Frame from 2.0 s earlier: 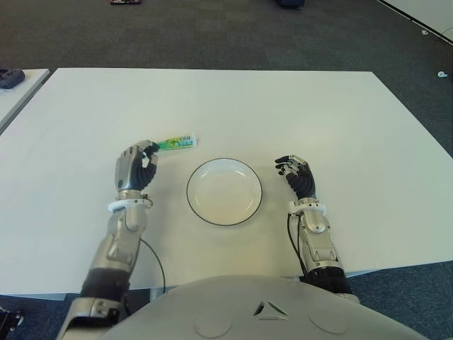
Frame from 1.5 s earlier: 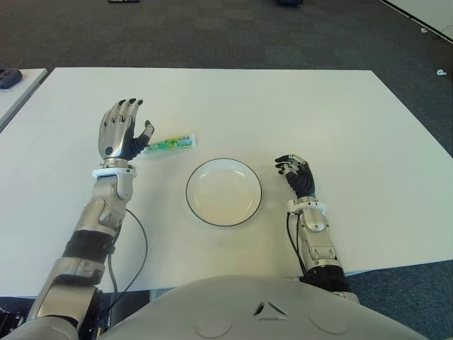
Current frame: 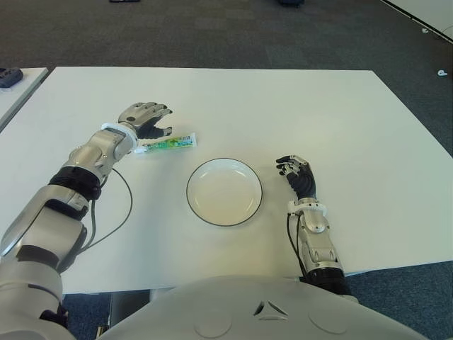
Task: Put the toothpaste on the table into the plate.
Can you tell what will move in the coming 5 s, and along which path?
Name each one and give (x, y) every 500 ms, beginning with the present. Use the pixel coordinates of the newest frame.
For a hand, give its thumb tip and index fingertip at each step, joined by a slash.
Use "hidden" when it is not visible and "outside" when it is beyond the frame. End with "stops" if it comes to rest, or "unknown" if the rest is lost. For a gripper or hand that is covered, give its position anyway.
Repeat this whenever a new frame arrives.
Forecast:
green toothpaste tube: (168, 144) (168, 144) (168, 144) (164, 140) (160, 137) stops
left robot hand: (171, 130)/(171, 112) (172, 139)/(174, 122) (169, 149)/(174, 132) (164, 151)/(168, 134) (163, 148)/(164, 132) (163, 146)/(162, 130) (162, 142)/(159, 127) (161, 137)/(156, 122) (163, 137)/(158, 123) (165, 138)/(161, 124) (167, 141)/(164, 127)

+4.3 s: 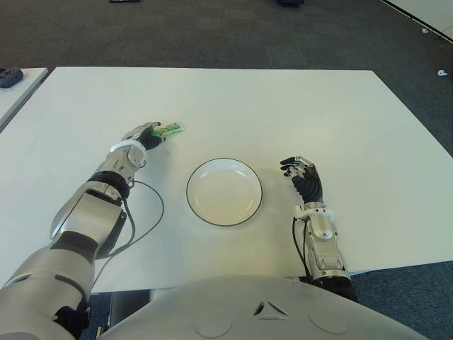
green toothpaste tube: (158, 133) (158, 133) (159, 135) (159, 135) (158, 135) (153, 137) (149, 148) stops
left robot hand: (165, 138)/(160, 124) (166, 140)/(162, 125) (168, 143)/(166, 128) (167, 144)/(165, 129) (165, 143)/(164, 130) (159, 135)/(156, 134) (154, 130)/(150, 135) (154, 130)/(149, 135) (155, 130)/(150, 136) (154, 131)/(149, 137) (160, 133)/(153, 115)

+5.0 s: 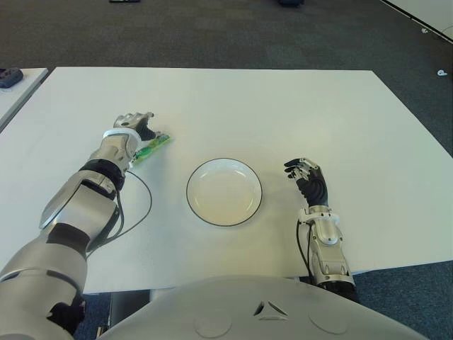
green toothpaste tube: (149, 150) (149, 150) (149, 150) (149, 150) (147, 151) (146, 151) (139, 153) (131, 152) (128, 147) stops
left robot hand: (160, 133)/(153, 115) (166, 135)/(147, 114) (173, 116)/(144, 98) (176, 130)/(148, 115) (177, 140)/(150, 126) (179, 151)/(151, 137) (173, 158)/(146, 145) (162, 162)/(139, 148) (152, 148)/(133, 132) (146, 135)/(126, 113) (139, 134)/(119, 113)

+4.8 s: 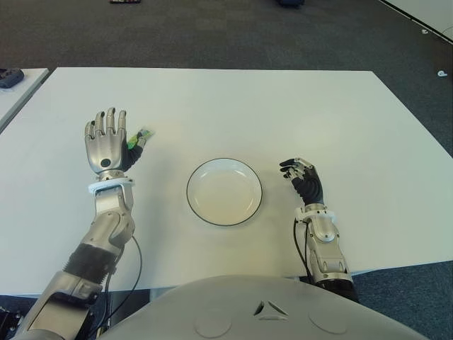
left robot hand: (142, 133)/(123, 111) (134, 136)/(114, 115) (135, 147)/(115, 131) (136, 153)/(116, 142) (137, 151)/(118, 141) (138, 148)/(120, 137) (138, 148)/(122, 136) (135, 146)/(122, 136) stops

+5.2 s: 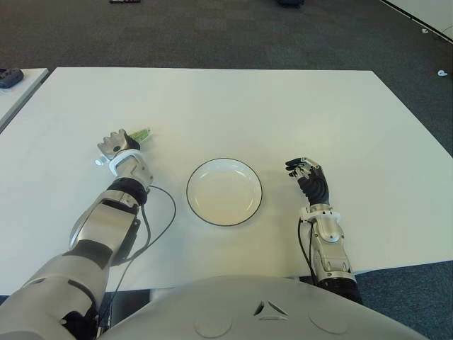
green toothpaste tube: (124, 145) (140, 122) (161, 109) (183, 117) (204, 135) (215, 166) (216, 185) (219, 188) (221, 191) (223, 192) (222, 195)
left robot hand: (136, 144)/(124, 135) (148, 118)/(141, 110) (166, 108)/(163, 97) (187, 120)/(189, 107) (208, 140)/(216, 129) (218, 173)/(226, 166) (220, 188)/(228, 183) (223, 191)/(231, 185) (224, 193)/(233, 187) (223, 202)/(235, 189) (226, 209)/(241, 185)

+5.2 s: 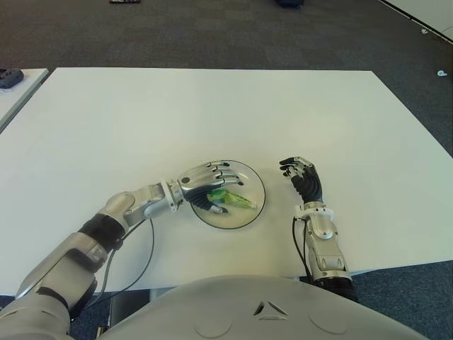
left robot hand: (227, 211)/(243, 183) (231, 199)/(246, 161) (226, 161)/(224, 119) (212, 135)/(193, 96) (197, 132)/(174, 101) (194, 141)/(173, 114) (180, 146)/(171, 128) (176, 152)/(173, 135) (175, 154)/(173, 138) (173, 156)/(172, 141) (171, 159)/(171, 144)

